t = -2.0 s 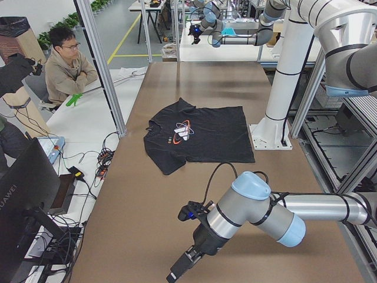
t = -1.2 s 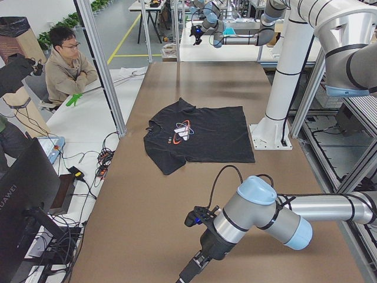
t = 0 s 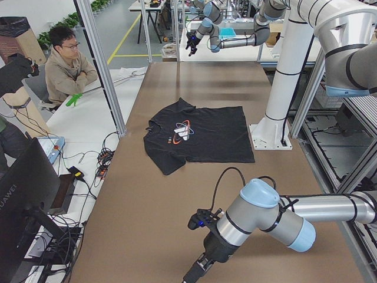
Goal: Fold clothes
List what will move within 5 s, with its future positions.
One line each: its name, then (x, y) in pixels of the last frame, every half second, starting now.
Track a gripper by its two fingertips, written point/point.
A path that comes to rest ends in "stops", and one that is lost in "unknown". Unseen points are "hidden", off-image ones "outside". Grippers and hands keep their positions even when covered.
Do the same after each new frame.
right gripper: (189, 55)/(193, 54) (185, 72)/(189, 71) (182, 88)/(184, 88) (179, 99)/(181, 99) (180, 99)/(181, 99) (180, 99)/(182, 99) (180, 99)/(182, 99) (180, 99)/(182, 100) (179, 102)/(181, 103) (177, 106)/(179, 107) (176, 110)/(177, 110)

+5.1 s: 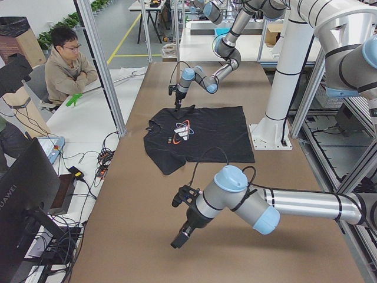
left gripper: (172, 245)/(178, 248) (169, 217)/(174, 219) (166, 189)/(170, 190) (164, 176)/(167, 177) (163, 175)/(166, 176) (162, 174)/(164, 175) (164, 165)/(165, 166) (166, 153)/(167, 154) (168, 142)/(170, 142) (170, 132)/(172, 132) (177, 131)/(179, 132)
right gripper: (176, 110)/(177, 111) (176, 111)/(178, 112) (177, 112)/(179, 112) (177, 112)/(179, 113) (178, 112)/(179, 113) (178, 113)/(180, 113) (178, 113)/(180, 113) (178, 113)/(180, 113) (178, 113)/(180, 113) (178, 113)/(180, 113) (183, 112)/(186, 112)

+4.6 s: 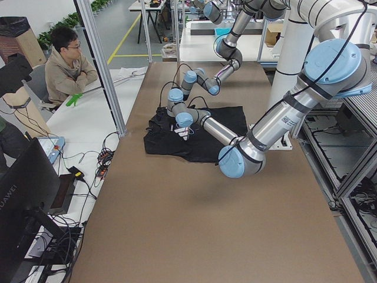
left gripper: (171, 130)/(173, 131) (178, 131)/(181, 132) (185, 132)/(189, 133) (204, 142)/(209, 143) (208, 144)/(213, 145) (209, 145)/(214, 146) (209, 145)/(214, 146) (209, 145)/(213, 146) (209, 146)/(214, 147) (214, 148)/(219, 148) (227, 151)/(231, 152)
right gripper: (178, 113)/(180, 113) (184, 112)/(187, 112) (191, 110)/(194, 111) (215, 106)/(218, 107) (229, 106)/(231, 107) (240, 107)/(243, 107) stops

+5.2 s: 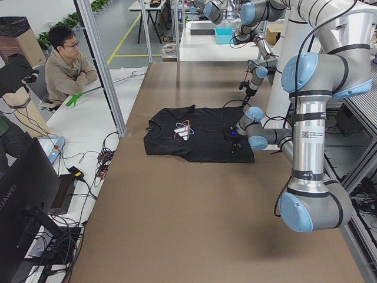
left gripper: (231, 152)/(236, 153) (231, 151)/(236, 151) (231, 151)/(236, 151) (231, 151)/(236, 151) (240, 156)/(244, 157) (249, 162)/(254, 163) (252, 164)/(257, 164) (253, 163)/(257, 164) (254, 162)/(256, 162) (254, 159)/(256, 160) (246, 154)/(247, 155)
right gripper: (242, 107)/(244, 107) (242, 108)/(243, 108) (241, 107)/(243, 108) (241, 107)/(243, 107) (241, 105)/(242, 105) (240, 103)/(242, 103) (240, 102)/(242, 103) (240, 103)/(242, 103) (240, 103)/(242, 103) (240, 102)/(242, 103) (235, 100)/(236, 100)

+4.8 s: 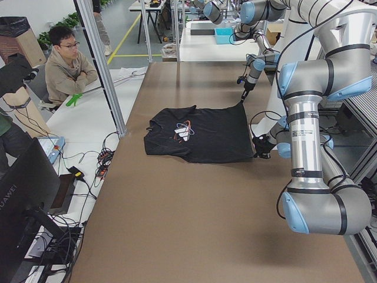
black printed T-shirt: (200, 134) (193, 133) (186, 132) (179, 131) (177, 131) (175, 131) (173, 132) stops
left gripper: (254, 156)/(256, 157) (231, 149)/(232, 150) (207, 142)/(209, 144) (185, 136)/(187, 138) (174, 139)/(175, 140) (162, 142)/(164, 143) (152, 145)/(154, 146) (149, 151)/(153, 152) (148, 155)/(153, 156) stops
right gripper: (240, 102)/(242, 103) (224, 96)/(226, 96) (209, 90)/(211, 90) (193, 85)/(196, 85) (182, 90)/(185, 90) (172, 94)/(174, 94) (163, 98)/(165, 98) (161, 98)/(165, 99) (163, 98)/(167, 100) (172, 99)/(177, 98) (184, 101)/(190, 101)

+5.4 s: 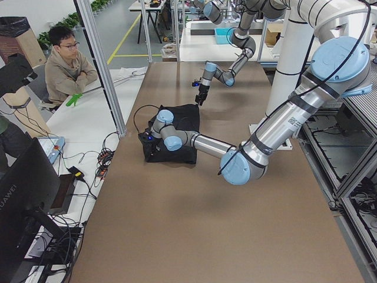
black printed T-shirt: (173, 134) (173, 134) (173, 134) (182, 132) (192, 129) (201, 128) (211, 127) stops
left gripper: (150, 155)/(156, 156) (150, 155)/(155, 156) (151, 156)/(155, 156) (149, 155)/(153, 155) (155, 153)/(159, 154) (165, 151)/(170, 152) (176, 150)/(180, 151) (192, 157)/(198, 157) (197, 159)/(203, 159) stops
right gripper: (196, 104)/(201, 106) (197, 105)/(200, 106) (197, 107)/(199, 107) (212, 99)/(214, 99) (221, 95)/(224, 95) (225, 96)/(229, 96) (229, 97)/(235, 96) (224, 95)/(231, 95) stops

